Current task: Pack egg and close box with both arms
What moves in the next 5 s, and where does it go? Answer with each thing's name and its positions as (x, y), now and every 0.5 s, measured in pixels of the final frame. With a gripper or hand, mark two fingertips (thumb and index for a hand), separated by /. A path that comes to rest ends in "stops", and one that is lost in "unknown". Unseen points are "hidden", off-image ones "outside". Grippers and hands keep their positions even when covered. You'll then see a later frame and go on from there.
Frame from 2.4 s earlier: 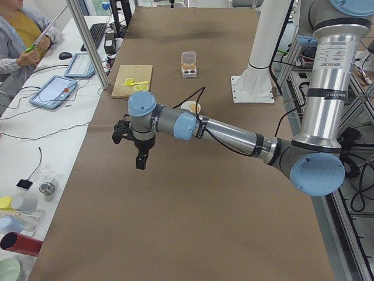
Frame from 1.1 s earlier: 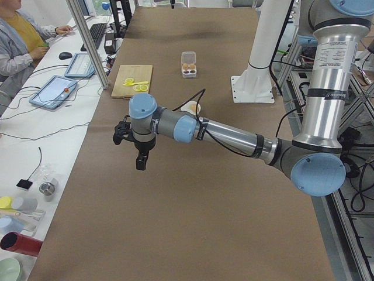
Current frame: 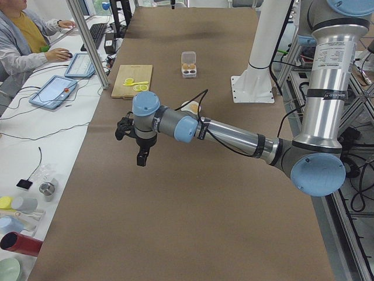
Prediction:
brown egg: (195, 108) hidden hidden hidden (195, 108) (195, 108) (195, 108) (195, 108) (196, 108) (192, 100) (187, 91)
hand on the right: (71, 28)/(76, 26) (82, 26)/(86, 24) (89, 25)/(94, 23) stops
robot's left gripper: (143, 164)/(150, 147) (147, 146)/(154, 129) (165, 118)/(173, 107) (181, 109)/(189, 102) (186, 110)/(193, 104) (189, 111)/(195, 105) (190, 110)/(196, 105) (190, 111)/(196, 106) (191, 111)/(197, 106) (193, 110)/(197, 106) (189, 100)/(193, 96)

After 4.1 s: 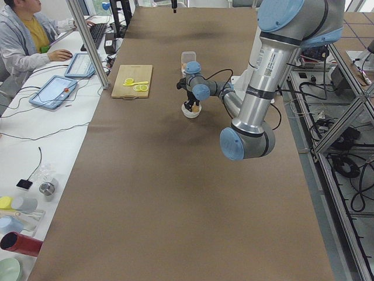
brown egg: (196, 108) (191, 99) (187, 90) (182, 81) (184, 74) (186, 69) (187, 66) (188, 67) (190, 67) stops
robot's left gripper: (191, 112)/(197, 106) (193, 110)/(197, 106) (187, 99)/(192, 94) (179, 84)/(184, 80) (180, 72)/(185, 68) (183, 69)/(188, 66) (184, 66)/(188, 63) (186, 66)/(191, 63) (186, 66)/(190, 62) (187, 66)/(191, 63) (188, 68)/(192, 65)

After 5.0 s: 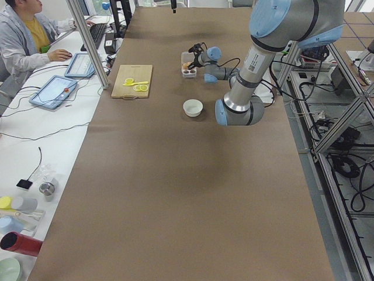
hand on the left: (66, 58)/(72, 56) (66, 58)/(72, 55) (66, 57)/(71, 55) (66, 58)/(71, 55) (66, 56)/(71, 54) (66, 52)/(71, 49) (66, 47)/(71, 45) (73, 47)/(77, 44) (77, 49)/(82, 45) (69, 55)/(75, 52) (66, 58)/(71, 55)
robot's left gripper: (188, 68)/(192, 65) (189, 67)/(193, 64) (187, 66)/(196, 60) (183, 62)/(192, 56) (164, 81)/(172, 74) (147, 109)/(154, 99) (145, 135)/(149, 121) (145, 155)/(148, 138) (146, 157)/(149, 139) (145, 161)/(149, 143) (148, 170)/(152, 152)
robot's right gripper: (175, 14)/(173, 10) (175, 14)/(173, 10) (175, 14)/(173, 10) (174, 14)/(172, 10) (171, 13)/(169, 9) (171, 22)/(170, 18) (178, 40)/(178, 38) (184, 54)/(184, 54) (187, 60)/(187, 60) (179, 46)/(179, 46) (175, 26)/(175, 26)

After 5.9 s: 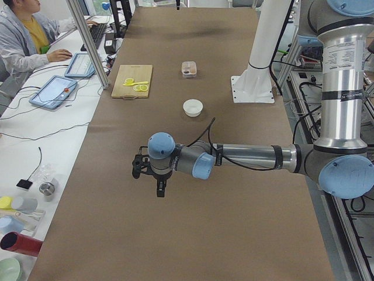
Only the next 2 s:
robot's left gripper: (161, 192)/(163, 173) (169, 205)/(171, 184) (170, 205)/(174, 185) stops

